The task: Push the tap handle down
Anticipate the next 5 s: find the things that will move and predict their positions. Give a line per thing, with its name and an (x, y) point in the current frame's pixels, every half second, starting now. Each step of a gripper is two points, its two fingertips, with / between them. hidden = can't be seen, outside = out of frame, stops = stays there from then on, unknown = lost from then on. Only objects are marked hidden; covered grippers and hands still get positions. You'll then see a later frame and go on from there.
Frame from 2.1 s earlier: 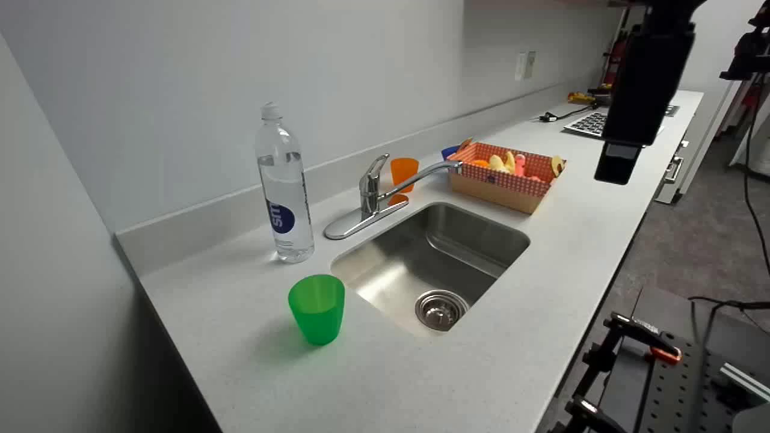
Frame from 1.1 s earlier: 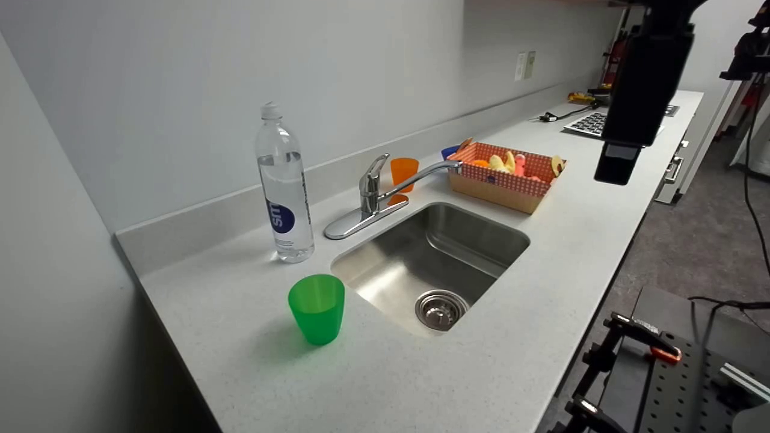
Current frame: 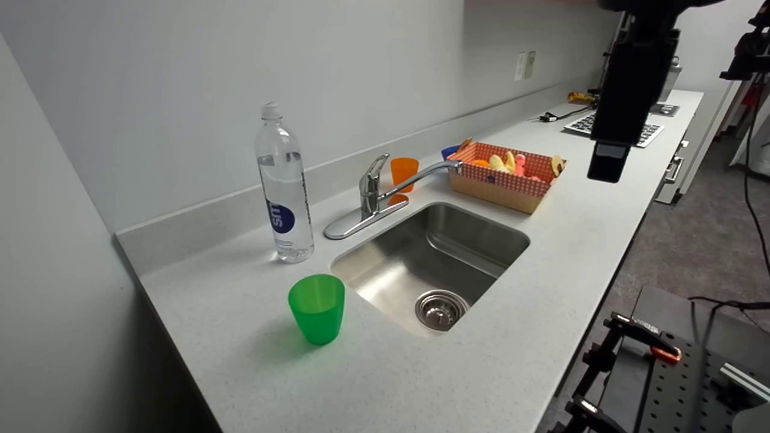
gripper: (620, 128)/(602, 174) (589, 111)/(561, 145) (521, 106)/(486, 132) (472, 109)/(431, 130) (449, 112)/(405, 130) (447, 111)/(402, 129) (447, 112)/(403, 130) (435, 116)/(390, 131) (405, 130)/(364, 143) (390, 124)/(355, 136) (381, 123)/(347, 135)

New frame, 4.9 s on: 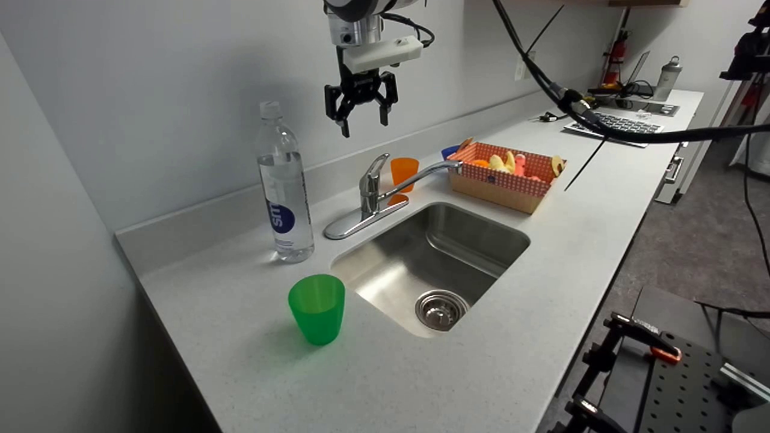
gripper: (383, 123)/(349, 135) (375, 129)/(354, 136) (372, 146)/(371, 147) (372, 164)/(368, 166) (377, 159)/(352, 169) (380, 153)/(355, 162) (375, 154)/(372, 155) (391, 155)/(391, 155) (395, 171)/(395, 171) (399, 175)/(398, 175) (394, 155)/(394, 155)

